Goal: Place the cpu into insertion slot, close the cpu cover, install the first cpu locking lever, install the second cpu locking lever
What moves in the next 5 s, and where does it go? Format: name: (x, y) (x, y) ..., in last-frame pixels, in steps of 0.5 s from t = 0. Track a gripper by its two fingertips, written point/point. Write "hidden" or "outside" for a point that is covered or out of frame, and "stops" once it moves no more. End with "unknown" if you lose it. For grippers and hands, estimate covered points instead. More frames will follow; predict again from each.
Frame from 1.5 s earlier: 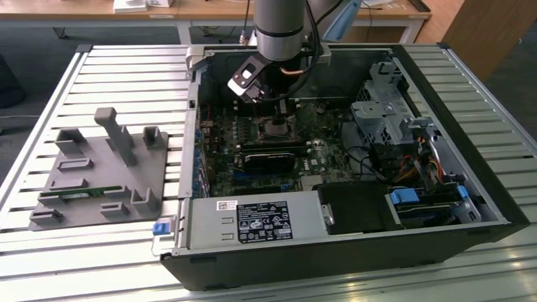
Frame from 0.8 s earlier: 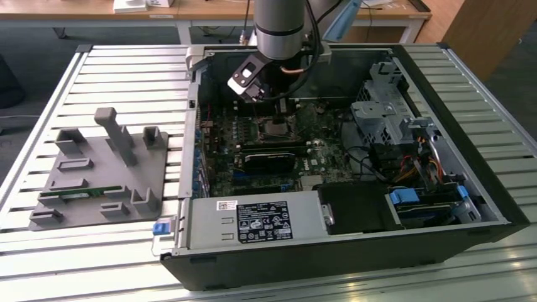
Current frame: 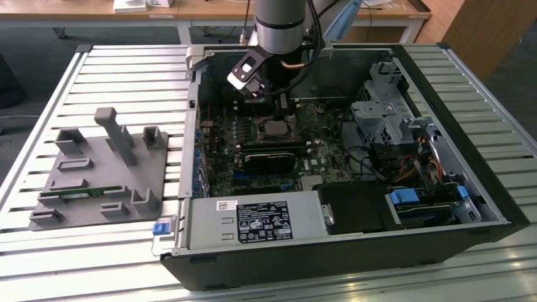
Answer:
gripper: (279, 126)/(279, 126) (279, 123)/(279, 123) (279, 121)/(279, 121) (279, 119)/(279, 119) (280, 119)/(280, 119) (281, 117)/(281, 117) (282, 115)/(282, 115) (288, 115)/(288, 114) (291, 114)/(291, 114) stops

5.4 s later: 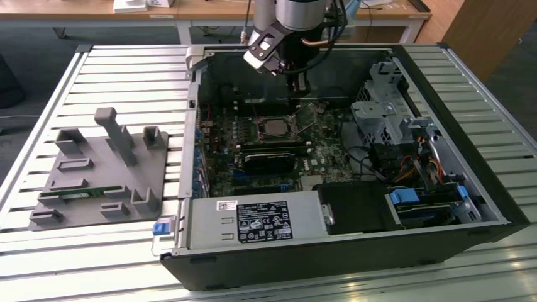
gripper: (293, 111)/(293, 111) (294, 110)/(294, 109) (297, 109)/(297, 109) (299, 109)/(299, 109) (305, 109)/(305, 108) (308, 109)/(308, 109) (309, 110)/(308, 110) (309, 111)/(309, 110) (311, 111)/(310, 110) (314, 110)/(314, 110) (318, 110)/(318, 110)

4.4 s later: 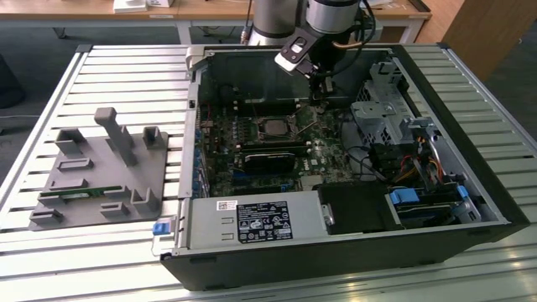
gripper: (314, 110)/(314, 110) (317, 110)/(317, 110) (320, 111)/(320, 110) (322, 112)/(322, 112) (324, 113)/(324, 113) (326, 115)/(325, 115) (325, 118)/(325, 118) (322, 118)/(322, 118) (320, 119)/(320, 118) stops

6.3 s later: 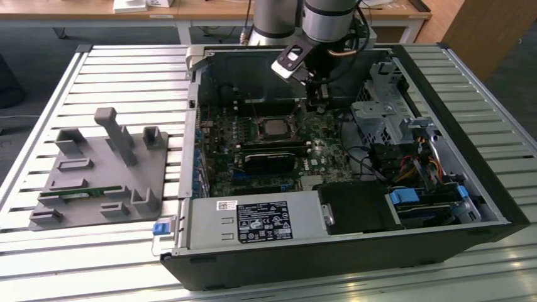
metal CPU socket cover: (298, 116) (295, 115) (294, 115) (294, 115) (289, 118) (284, 122) (279, 125) stops
gripper: (311, 116)/(311, 116) (308, 116)/(308, 116) (305, 116)/(305, 116) (305, 116)/(305, 116) (304, 116)/(304, 116) (302, 117)/(302, 117) (301, 119)/(301, 118) (298, 120)/(297, 120) (293, 121)/(293, 121) (289, 122)/(289, 121) (286, 122)/(286, 122)

